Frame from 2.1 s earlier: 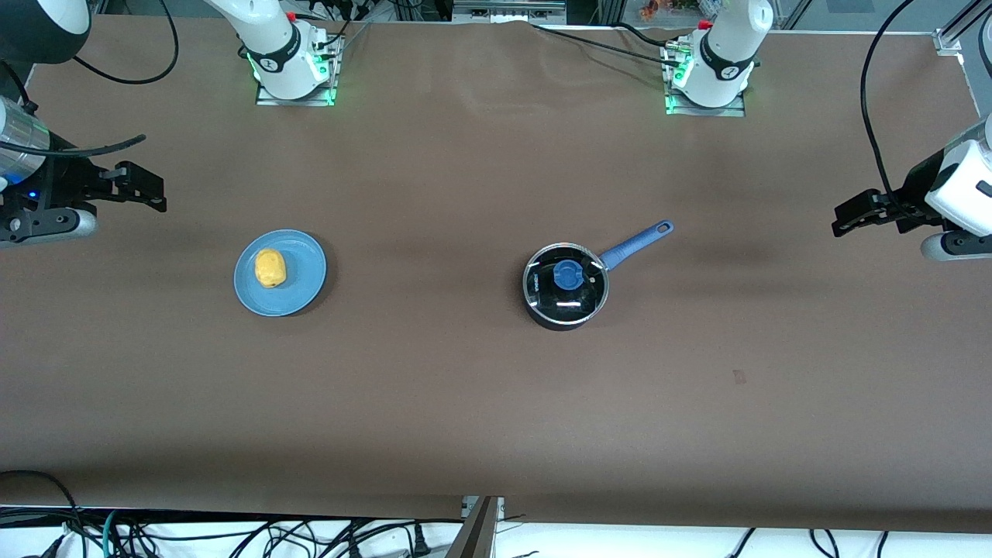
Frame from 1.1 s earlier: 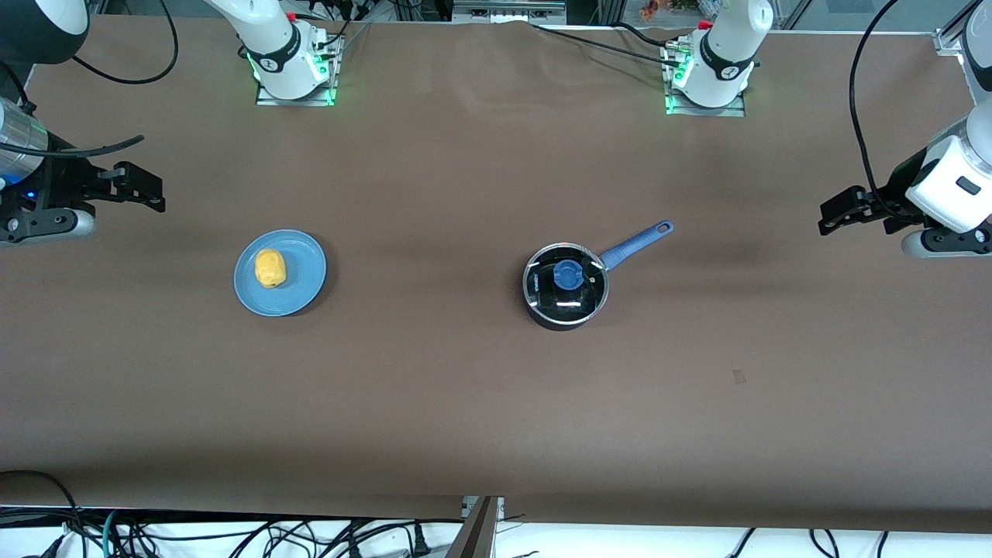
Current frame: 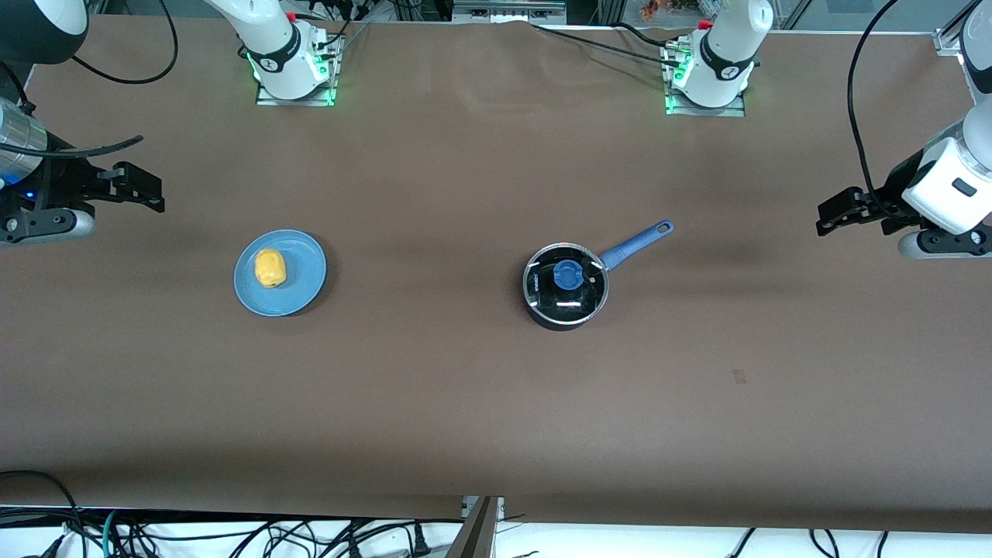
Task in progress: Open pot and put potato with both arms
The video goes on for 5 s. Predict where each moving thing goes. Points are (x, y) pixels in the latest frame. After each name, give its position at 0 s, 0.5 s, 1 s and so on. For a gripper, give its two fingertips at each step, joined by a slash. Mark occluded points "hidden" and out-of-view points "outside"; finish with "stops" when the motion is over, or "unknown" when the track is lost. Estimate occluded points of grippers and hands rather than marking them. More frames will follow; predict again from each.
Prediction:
glass lid with blue knob: (564, 282) (564, 282) (564, 282) (564, 282) (564, 282) (564, 282) (564, 282) (564, 282) (566, 281) (593, 282) (676, 285)
robot's left gripper: (820, 229)/(880, 228) (802, 244)/(862, 245) (780, 233)/(837, 235) (665, 238)/(718, 236) (573, 261)/(618, 252) (549, 275)/(592, 264) (542, 277)/(583, 266) (550, 281)/(579, 273) (551, 280)/(578, 274) (564, 268)/(594, 263) (661, 263)/(694, 264)
robot's right gripper: (96, 214)/(160, 207) (97, 214)/(160, 207) (101, 218)/(164, 210) (121, 238)/(180, 230) (165, 279)/(218, 272) (202, 287)/(249, 281) (225, 282)/(268, 277) (238, 273)/(278, 268) (246, 275)/(286, 270) (249, 274)/(288, 269) (258, 275)/(282, 272)

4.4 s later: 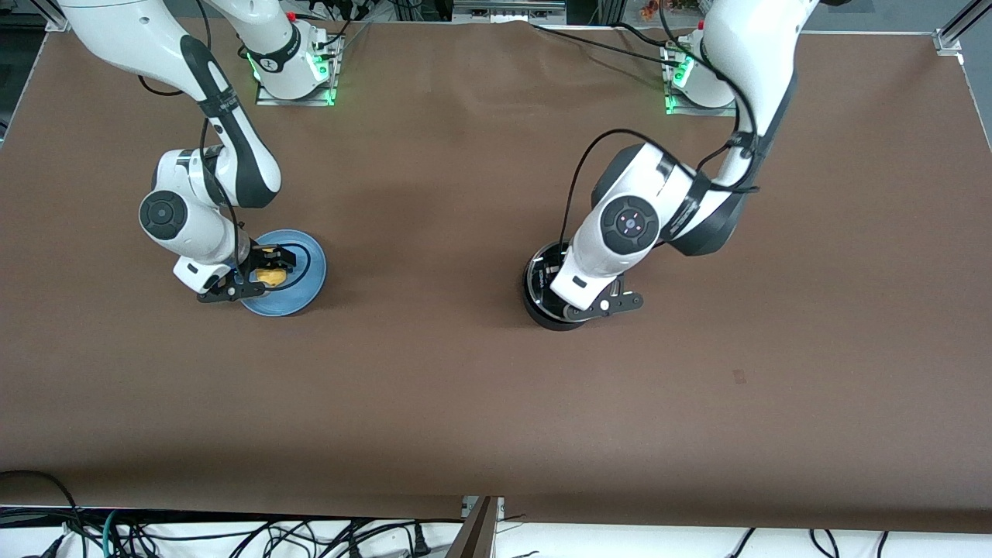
yellow potato: (270, 268) (284, 271) (298, 273) (354, 270) (482, 252) (555, 249) (567, 259) (567, 274) (568, 285) stops
glass lid with blue knob: (569, 281) (652, 284) (735, 288) (783, 294) (794, 297) (801, 303) stops
robot's left gripper: (558, 275)/(587, 270) (627, 265)/(659, 264) (760, 265)/(794, 271) (770, 288)/(800, 297) (795, 289)/(822, 298) (802, 296)/(842, 312) (816, 301)/(863, 317) (830, 247)/(886, 265) (827, 215)/(893, 227) (784, 215)/(849, 221) (791, 208)/(854, 213)
robot's right gripper: (248, 274)/(288, 269) (258, 274)/(283, 271) (257, 284)/(283, 280) (337, 274)/(366, 274) (477, 249)/(505, 253) (547, 250)/(573, 252) (554, 261)/(580, 262) (550, 271)/(575, 273) (535, 277)/(576, 281) (472, 291)/(520, 289) (353, 289)/(406, 278)

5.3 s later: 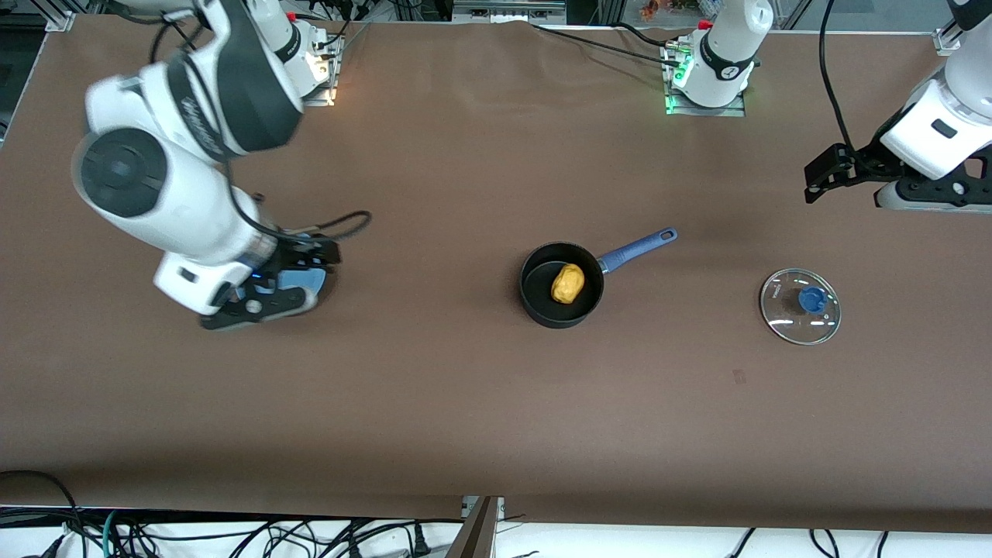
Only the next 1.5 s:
robot's right gripper: (267, 281)/(325, 268) (167, 238)/(231, 232) (124, 199)/(190, 197) (103, 194)/(169, 191)

